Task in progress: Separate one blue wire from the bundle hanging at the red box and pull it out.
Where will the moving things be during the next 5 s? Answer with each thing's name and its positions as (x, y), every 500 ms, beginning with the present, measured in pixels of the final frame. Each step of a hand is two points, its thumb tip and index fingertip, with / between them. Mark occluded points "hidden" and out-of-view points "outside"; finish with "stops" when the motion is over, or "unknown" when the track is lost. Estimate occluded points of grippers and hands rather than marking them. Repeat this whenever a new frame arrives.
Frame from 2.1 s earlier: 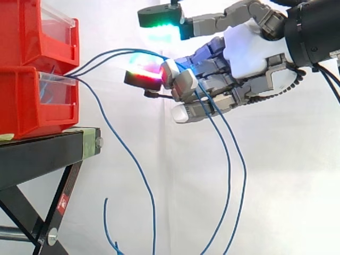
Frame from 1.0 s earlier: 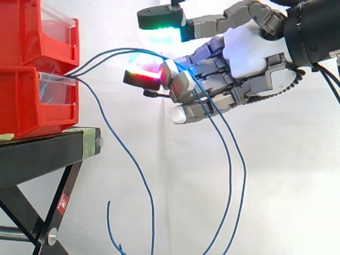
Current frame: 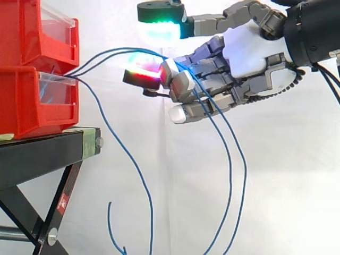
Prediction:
five-fingered robot hand: (152, 33)/(139, 63) (154, 42)/(139, 61) (154, 43)/(139, 60) (154, 43)/(139, 60) (154, 43)/(139, 60) (153, 42)/(139, 60) (153, 41)/(139, 60) (153, 40)/(139, 61) (153, 40)/(139, 61) (158, 43)/(138, 60) (164, 47)/(137, 59)

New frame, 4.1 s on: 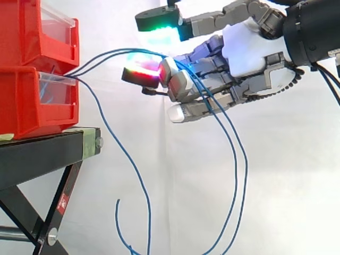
blue wire: (214, 114) (212, 114) (211, 114) (210, 115) (216, 115) (221, 115) (216, 115) stops
five-fingered robot hand: (153, 40)/(139, 61) (159, 44)/(138, 59) (165, 47)/(137, 58) (171, 51)/(136, 57) (166, 23)/(140, 59) (160, 2)/(142, 62) (155, 18)/(139, 63) (154, 39)/(137, 63) (156, 46)/(137, 63) (162, 48)/(137, 63) (159, 20)/(138, 61)

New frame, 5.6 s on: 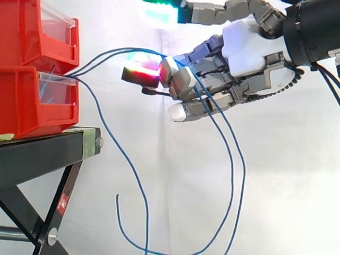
blue wire: (211, 116) (212, 115) (213, 114) (224, 113) (214, 112) (215, 112) (217, 113) (213, 113) (208, 113) (203, 113) (209, 113)
blue wire: (218, 107) (218, 107) (218, 107) (220, 108) (229, 108) (228, 108) (227, 107) (222, 109) (216, 110) (211, 112) (218, 112)
five-fingered robot hand: (153, 14)/(139, 61) (153, 30)/(139, 61) (156, 47)/(138, 61) (160, 49)/(137, 62) (176, 57)/(137, 62) (171, 52)/(136, 59) (170, 50)/(135, 58) (166, 49)/(136, 58) (161, 47)/(136, 59) (156, 45)/(136, 60) (157, 49)/(137, 59)

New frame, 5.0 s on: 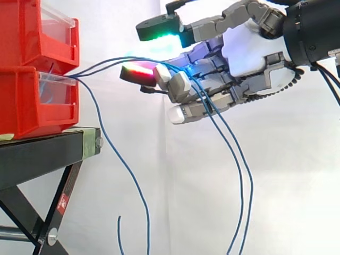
blue wire: (218, 112) (218, 113) (214, 116) (210, 114) (206, 111) (208, 113) (209, 113) (210, 112) (211, 113) stops
five-fingered robot hand: (157, 49)/(137, 59) (156, 46)/(138, 64) (154, 56)/(141, 82) (151, 55)/(139, 78) (149, 56)/(136, 72) (150, 57)/(137, 76) (150, 60)/(137, 76) (151, 64)/(136, 75) stops

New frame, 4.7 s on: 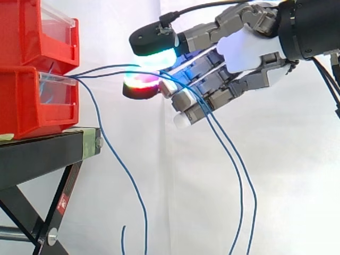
blue wire: (206, 113) (205, 113) (206, 113) (206, 113) (208, 113) (207, 113) (206, 113) (207, 113) (212, 113) (217, 114) (229, 115)
blue wire: (213, 115) (213, 115) (212, 114) (212, 113) (215, 113) (189, 127) (143, 148) (145, 148) (144, 148) stops
five-fingered robot hand: (151, 62)/(138, 75) (152, 64)/(137, 74) (151, 59)/(136, 73) (149, 52)/(135, 71) (147, 31)/(136, 71) (147, 36)/(137, 72) (149, 61)/(137, 71) (153, 65)/(137, 71) (154, 66)/(136, 73) (155, 65)/(135, 74) (158, 64)/(135, 73)

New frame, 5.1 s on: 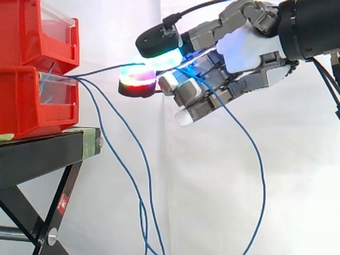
blue wire: (232, 115) (217, 114) (212, 113) (208, 113) (207, 113) (208, 113) (207, 113) (207, 113) (208, 113) (207, 112) (203, 112)
five-fingered robot hand: (158, 63)/(134, 73) (153, 50)/(137, 75) (148, 34)/(139, 75) (149, 40)/(139, 76) (152, 53)/(138, 75) (154, 64)/(137, 74) (154, 66)/(136, 73) (154, 65)/(136, 73) (153, 63)/(136, 73) (150, 50)/(136, 73) (148, 39)/(137, 73)

